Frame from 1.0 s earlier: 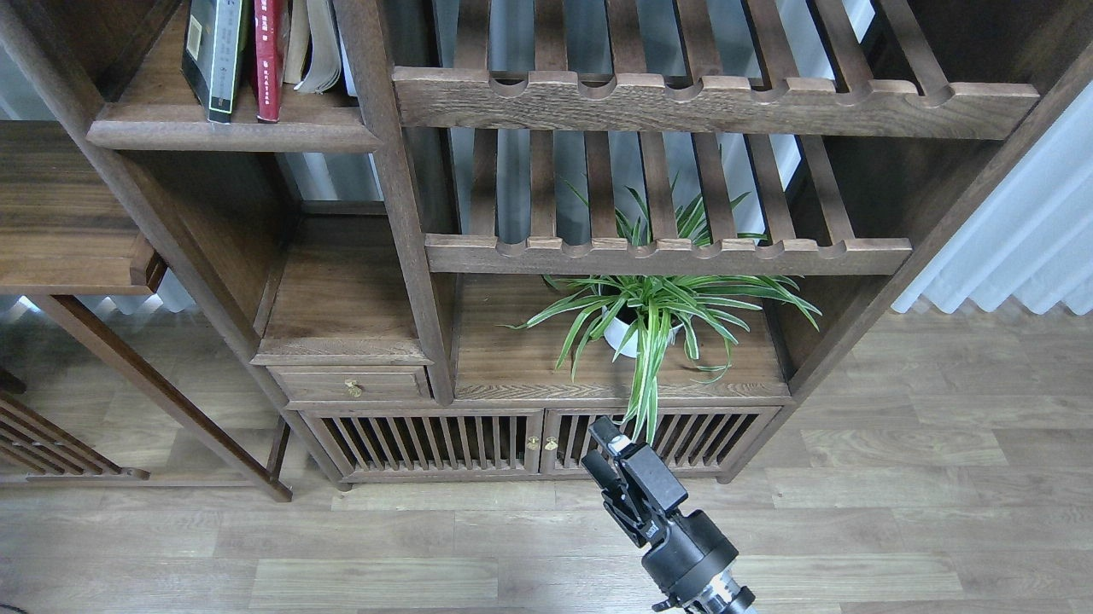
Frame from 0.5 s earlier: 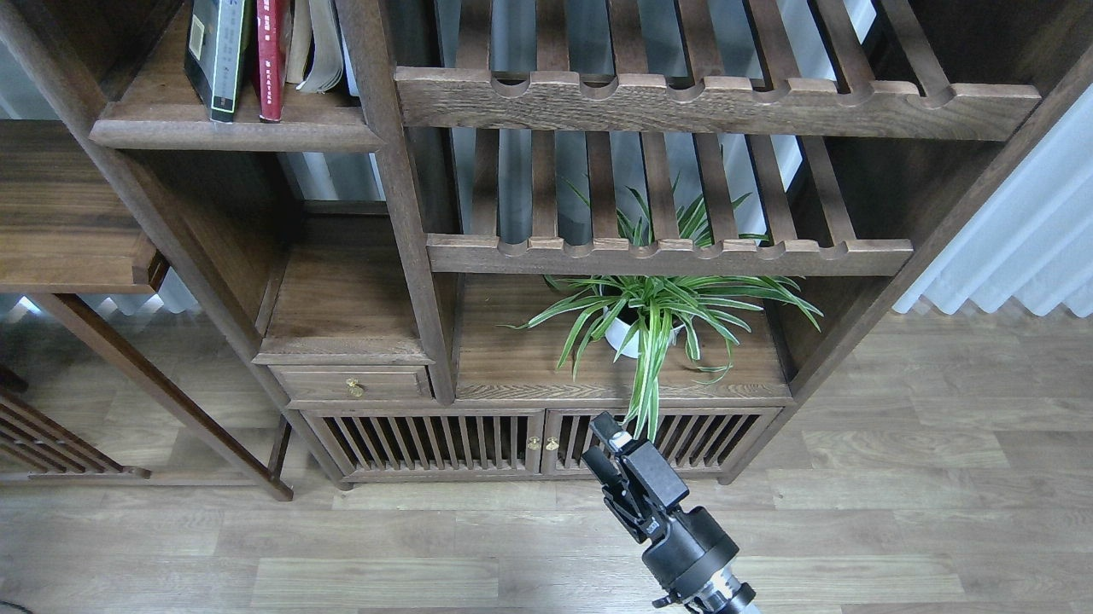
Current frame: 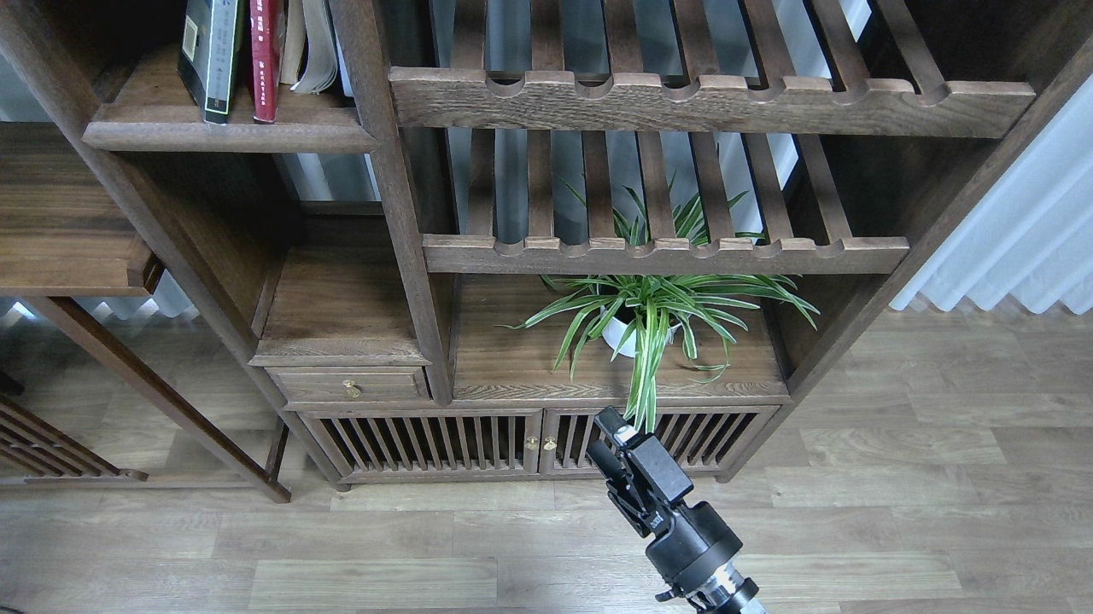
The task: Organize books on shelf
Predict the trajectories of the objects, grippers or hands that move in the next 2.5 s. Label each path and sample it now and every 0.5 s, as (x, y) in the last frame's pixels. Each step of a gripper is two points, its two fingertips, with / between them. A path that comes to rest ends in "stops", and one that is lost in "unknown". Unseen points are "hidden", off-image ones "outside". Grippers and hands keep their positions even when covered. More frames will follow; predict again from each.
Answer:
robot's left gripper: outside outside outside outside outside outside/(224, 20)
robot's right gripper: (625, 406)/(561, 450) (625, 403)/(561, 448) (625, 400)/(561, 445) (625, 400)/(561, 445) (630, 392)/(566, 436) (627, 377)/(562, 422)

